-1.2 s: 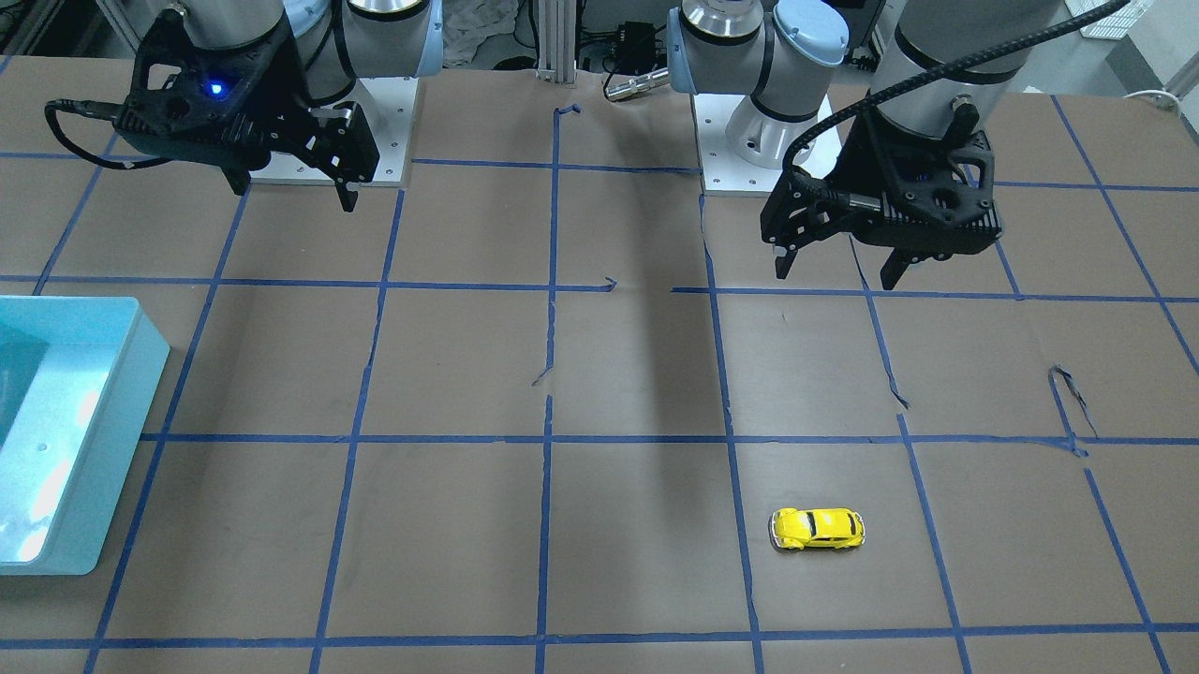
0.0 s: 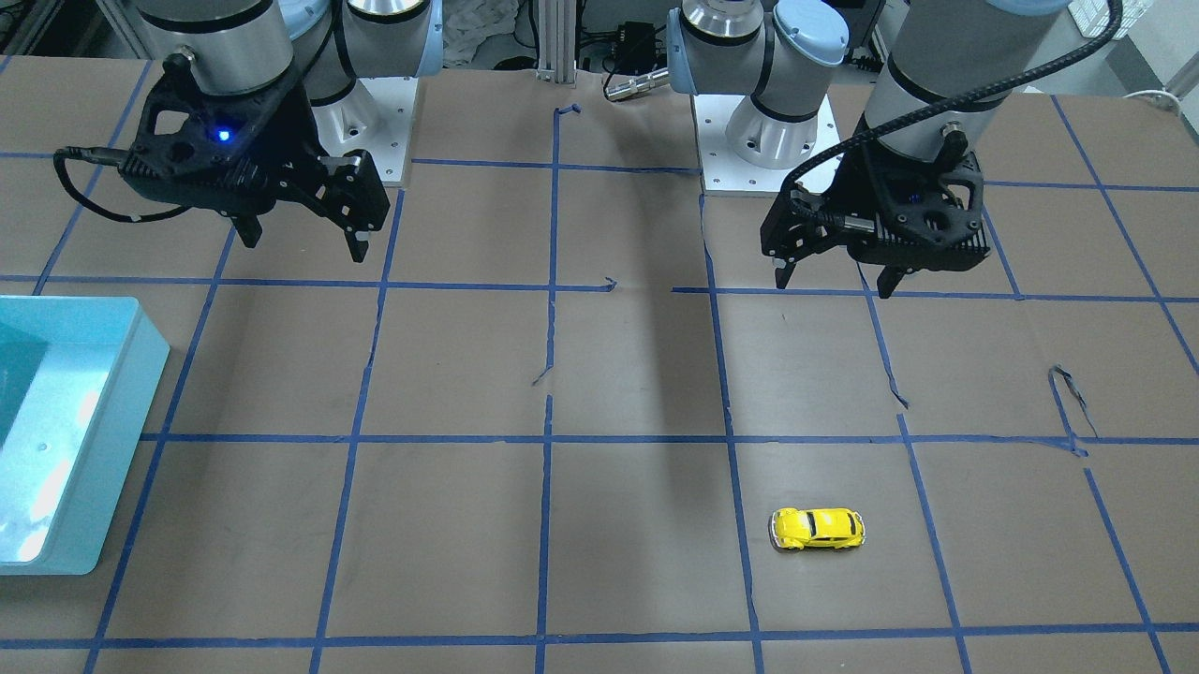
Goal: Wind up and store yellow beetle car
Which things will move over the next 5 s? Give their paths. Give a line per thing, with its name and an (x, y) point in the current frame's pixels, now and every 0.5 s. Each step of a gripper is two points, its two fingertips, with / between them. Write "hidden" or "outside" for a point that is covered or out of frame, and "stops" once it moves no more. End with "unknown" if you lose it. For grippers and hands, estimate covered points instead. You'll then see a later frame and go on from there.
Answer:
robot's left gripper: (875, 292)/(782, 284) (872, 295)/(780, 287) (869, 295)/(778, 286) (867, 298)/(776, 289) (869, 298)/(777, 290) (870, 306)/(784, 316) (849, 329)/(799, 380) (836, 375)/(823, 443) (829, 441)/(835, 513) (811, 483)/(821, 554) (812, 490)/(823, 558)
robot's right gripper: (358, 252)/(261, 239) (379, 276)/(287, 266) (349, 260)/(256, 243) (343, 308)/(244, 298) (371, 314)/(275, 316) (368, 309)/(273, 311) (355, 307)/(255, 307) (350, 304)/(247, 305) (351, 302)/(250, 298) (356, 297)/(255, 293) (339, 289)/(237, 282)

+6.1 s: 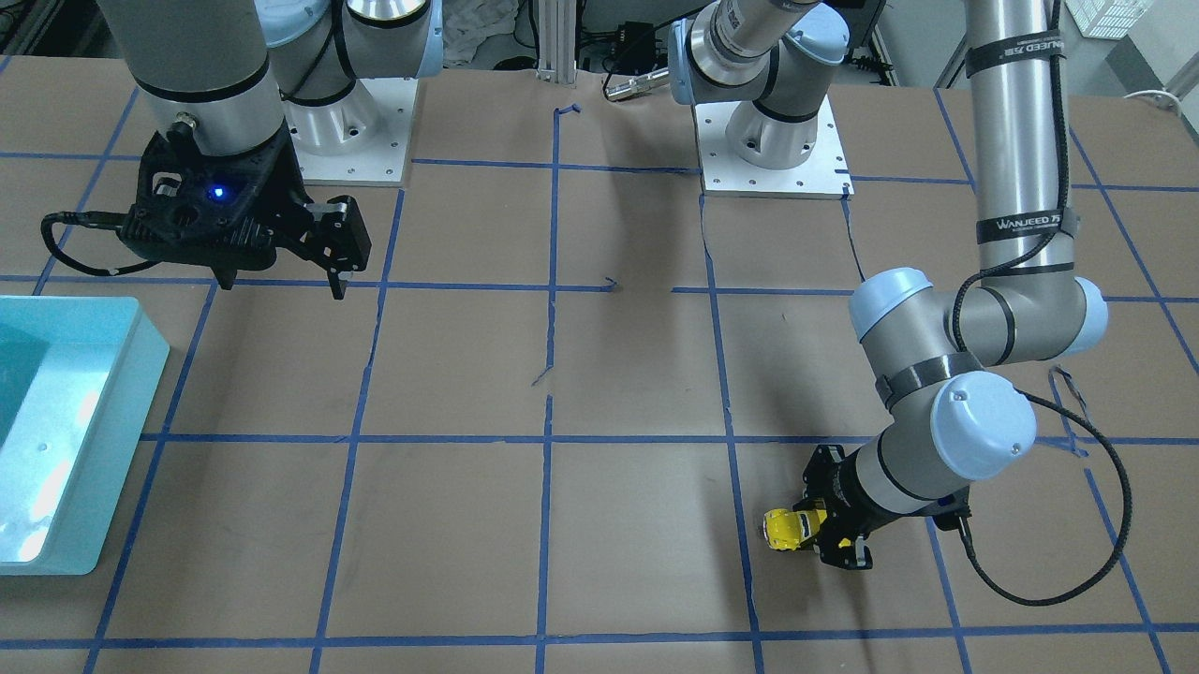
yellow beetle car: (809, 530) (781, 525) (763, 521) (766, 519) (769, 516) (784, 515) (809, 515) (823, 514) (831, 513) (819, 511) (807, 510)
robot's left gripper: (799, 512)/(807, 544) (779, 511)/(787, 543) (748, 504)/(753, 536) (748, 500)/(751, 533) (753, 498)/(755, 530) (766, 500)/(770, 532) (797, 500)/(801, 532) (809, 498)/(814, 530) (826, 497)/(831, 529) (836, 496)/(840, 527) (837, 487)/(848, 539)
robot's right gripper: (336, 292)/(235, 283) (336, 337)/(231, 329) (364, 310)/(266, 305) (351, 291)/(253, 287) (350, 309)/(249, 314) (379, 310)/(288, 300) (377, 275)/(288, 267) (350, 287)/(252, 291) (368, 322)/(272, 324) (411, 313)/(327, 306) (393, 288)/(303, 290)

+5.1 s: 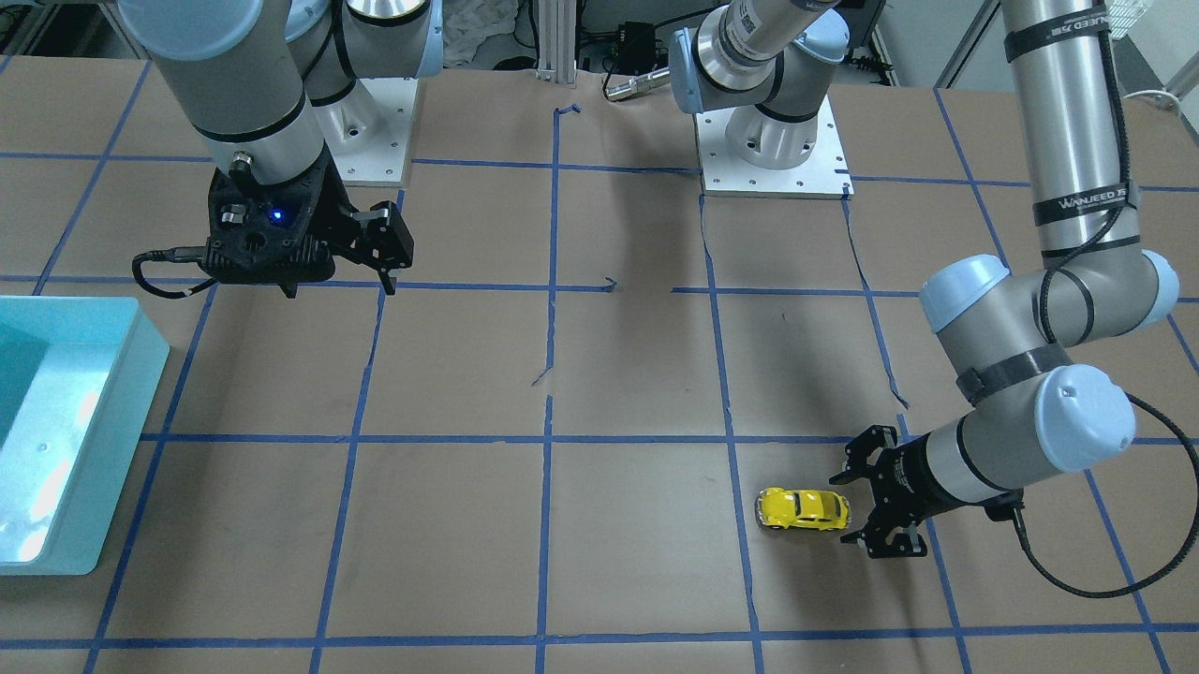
yellow beetle car: (804, 509) (646, 501) (488, 493) (362, 487) (349, 486) (335, 485) stops
robot's left gripper: (834, 484)/(846, 538) (840, 450)/(837, 503) (931, 358)/(871, 409) (884, 294)/(807, 320) (880, 289)/(792, 292) (897, 282)/(804, 275) (894, 276)/(802, 270) (888, 269)/(796, 262) stops
robot's right gripper: (388, 287)/(298, 289) (371, 304)/(277, 304) (373, 308)/(279, 308) (373, 310)/(281, 306) (366, 305)/(274, 299) (363, 354)/(275, 346) (379, 393)/(297, 412) (372, 386)/(314, 439) (359, 420)/(335, 488) (356, 447)/(348, 517) (354, 452)/(347, 520)

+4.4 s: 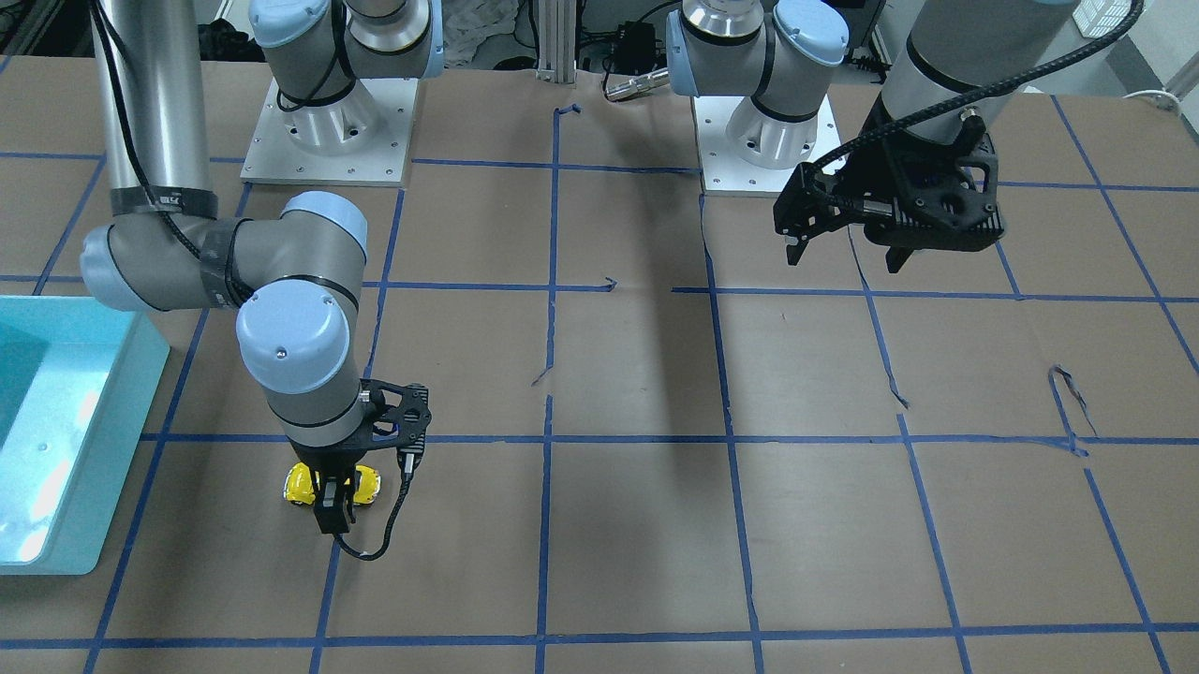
yellow beetle car: (332, 485) (332, 485) (330, 484) (329, 484) (304, 474) (231, 454) (127, 436) (23, 418) (0, 422) (16, 434) (29, 445)
robot's right gripper: (356, 445)/(347, 515) (355, 452)/(349, 521) (347, 442)/(340, 509) (344, 452)/(338, 500) (327, 459)/(322, 493) (255, 431)/(244, 469) (134, 414)/(118, 453) (23, 399)/(7, 437) outside (17, 422)/(5, 457) (38, 423)/(28, 456)

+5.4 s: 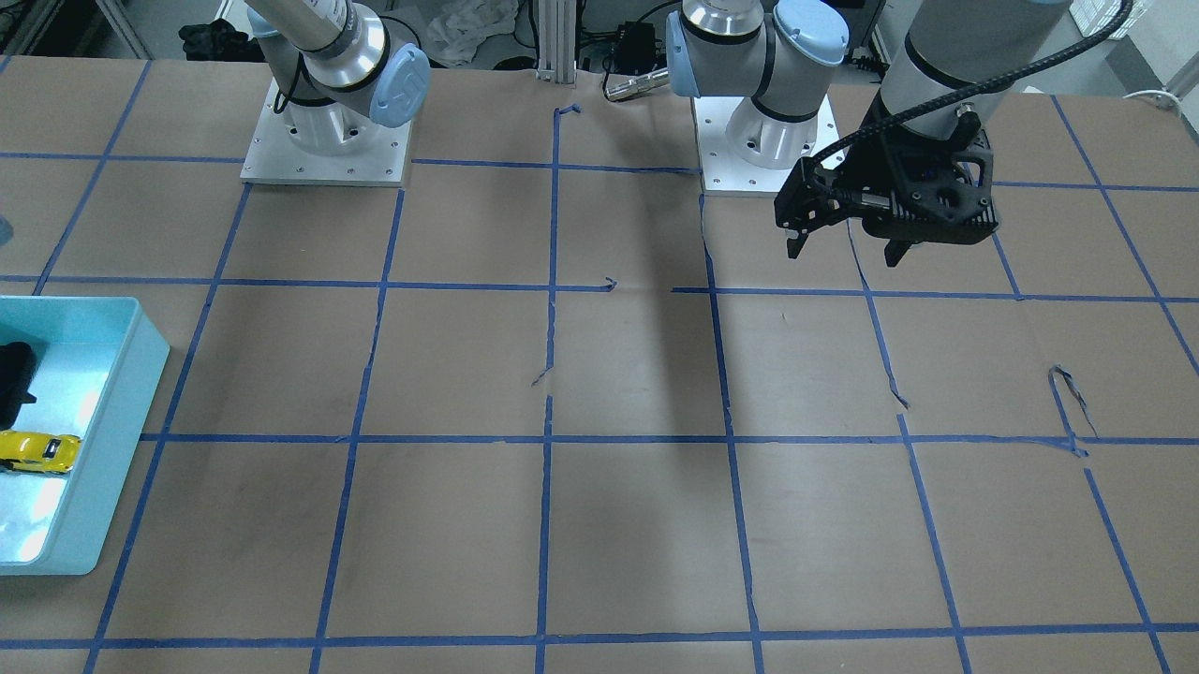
robot's left gripper: (882, 260)/(793, 253) (883, 260)/(795, 253) (884, 260)/(795, 253) (883, 259)/(794, 252) (885, 257)/(796, 251) (885, 256)/(796, 249) (887, 252)/(796, 246) (884, 249)/(794, 241) (864, 252)/(775, 241) stops
robot's right gripper: (27, 407)/(7, 463) outside outside outside outside (29, 180)/outside (220, 165)/(156, 242) (335, 155)/(261, 219) (390, 156)/(303, 208) (424, 168)/(329, 206) (438, 183)/(338, 205)

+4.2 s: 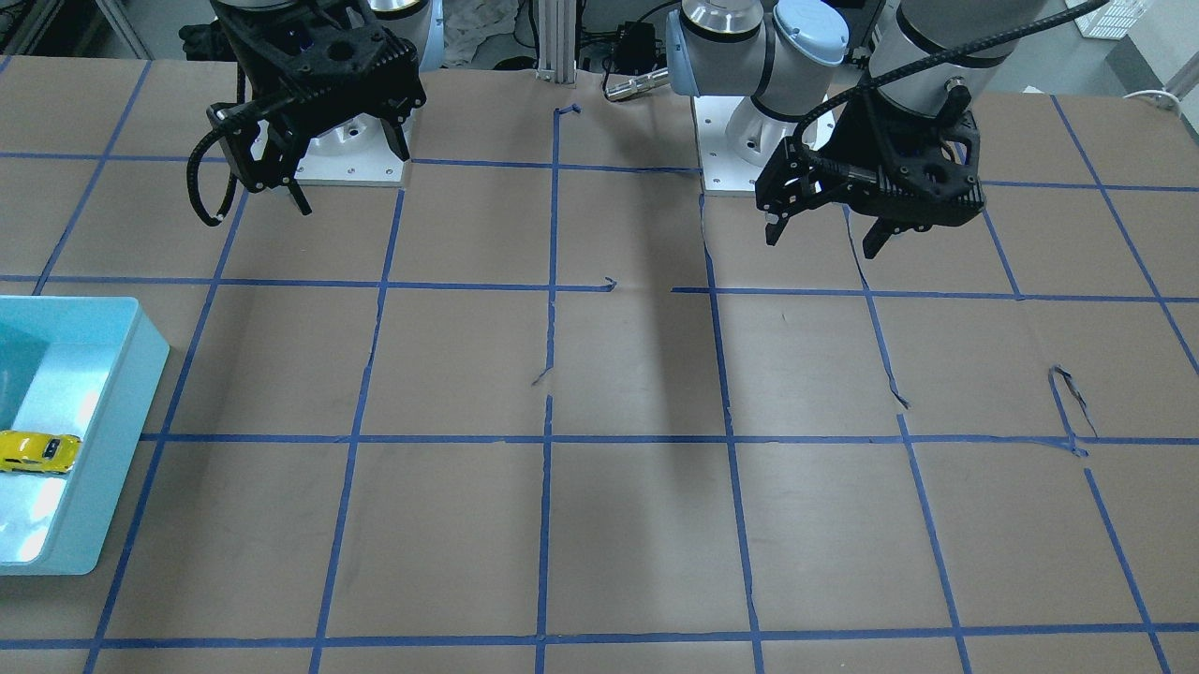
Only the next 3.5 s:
robot's right gripper: (398, 158)/(309, 206) (432, 173)/(335, 205) (439, 191)/(338, 209) (420, 222)/(317, 230) (367, 257)/(261, 257) stops

